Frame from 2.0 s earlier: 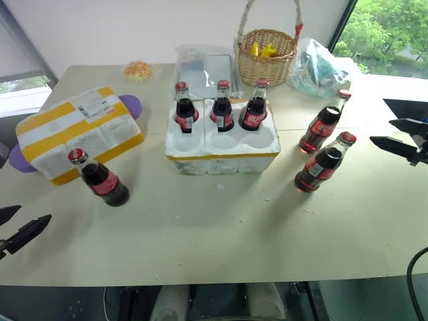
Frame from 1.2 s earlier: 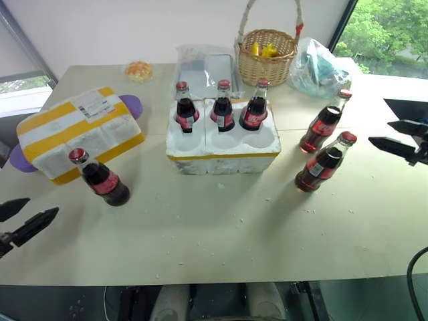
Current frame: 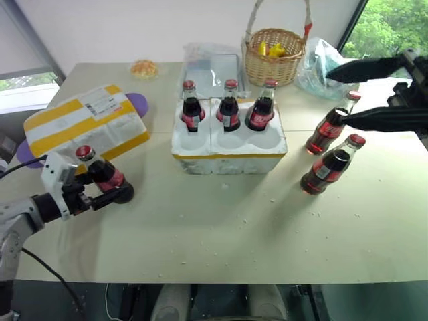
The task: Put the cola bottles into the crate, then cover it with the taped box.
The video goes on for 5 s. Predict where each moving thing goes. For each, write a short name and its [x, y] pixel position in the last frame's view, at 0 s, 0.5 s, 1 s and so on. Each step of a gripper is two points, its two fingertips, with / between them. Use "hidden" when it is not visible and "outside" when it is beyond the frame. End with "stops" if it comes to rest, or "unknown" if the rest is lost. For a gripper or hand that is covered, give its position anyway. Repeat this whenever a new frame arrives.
glass cola bottle: [108, 177] [110, 177] [126, 144] [175, 91] [184, 114] [189, 126] [192, 134] stops
left gripper: [107, 173]/[130, 188] [111, 173]/[130, 184] [129, 142]/[149, 159] [183, 94]/[198, 113] [189, 111]/[199, 130] [189, 112]/[198, 134] [176, 108]/[185, 132] [167, 134]/[171, 162] [169, 138]/[174, 166] [168, 136]/[174, 163] [170, 135]/[176, 163]
right gripper: [325, 76]/[341, 120] [312, 85]/[328, 130] [307, 96]/[319, 139] [299, 105]/[306, 145] [300, 104]/[303, 144] [296, 100]/[297, 139] [305, 106]/[302, 143] [344, 162]/[332, 191] [362, 177]/[338, 193] [348, 165]/[326, 176] [332, 159]/[308, 166]

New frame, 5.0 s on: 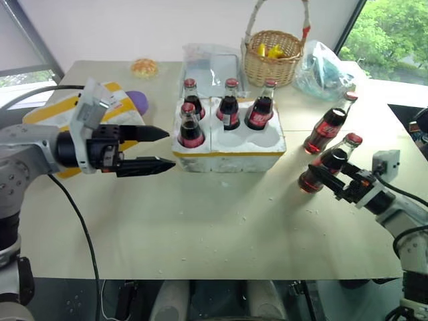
glass cola bottle: [328, 165] [334, 147] [315, 112] [254, 111] [233, 118] [226, 129] stops
glass cola bottle: [329, 126] [326, 124] [325, 123] [325, 123] [325, 123] [325, 123] [325, 123] [325, 123] [325, 123] [324, 123] [325, 112]
white foam box with yellow tape: [86, 129] [82, 130] [81, 130] [81, 130] [79, 130] stops
left gripper: [170, 135]/[176, 163] [174, 136]/[180, 167] [175, 137]/[182, 169] [175, 138]/[184, 170] [173, 136]/[184, 168] [175, 134]/[185, 166] [178, 130]/[189, 163] [183, 128]/[192, 160] [182, 127]/[192, 159] stops
right gripper: [332, 159]/[308, 166] [330, 142]/[307, 148] [303, 113]/[284, 119] [243, 113]/[230, 124] [223, 114]/[211, 129] [233, 116]/[220, 137] [278, 119]/[260, 138] [339, 132]/[312, 142] [345, 123]/[319, 129] [331, 116]/[310, 121] [324, 104]/[305, 108]

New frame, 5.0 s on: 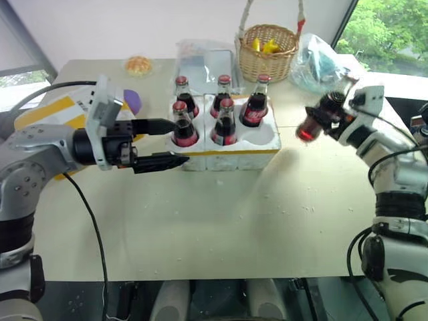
glass cola bottle: [325, 112] [282, 86] [276, 108] [260, 125] [261, 130] [255, 130] [261, 130] stops
white foam box with yellow tape: [77, 130] [77, 130] [77, 130] [77, 130] [77, 130] [74, 132] [78, 130] [79, 129] [80, 127] [78, 122] [70, 94]
left gripper: [179, 126]/[190, 158] [180, 128]/[191, 159] [177, 126]/[188, 158] [177, 124]/[189, 157] [167, 129]/[179, 159] [47, 146]/[76, 171] [4, 164]/[14, 183] [21, 152]/[35, 168] [28, 147]/[37, 160] [25, 142]/[32, 152] [12, 104]/[19, 115]
right gripper: [324, 104]/[305, 108] [273, 81]/[256, 92] [269, 103]/[253, 116] [255, 117]/[240, 136] [269, 109]/[249, 129] [319, 93]/[310, 124] [303, 84]/[297, 120] [305, 74]/[299, 112] [311, 71]/[303, 110] [317, 70]/[308, 110] [325, 79]/[317, 114]

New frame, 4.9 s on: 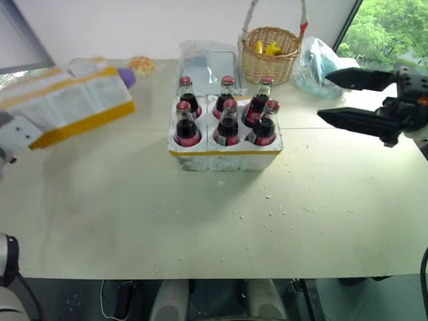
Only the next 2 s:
white foam box with yellow tape: [64, 104] [115, 35] [199, 37] [224, 79] [228, 99]
left gripper: [8, 114]/[15, 125] [40, 38]/[46, 51] [114, 26]/[117, 39] [150, 63]/[151, 75] [154, 69]/[156, 101]
right gripper: [325, 77]/[317, 112] [329, 94]/[321, 124] [328, 97]/[319, 125] stops

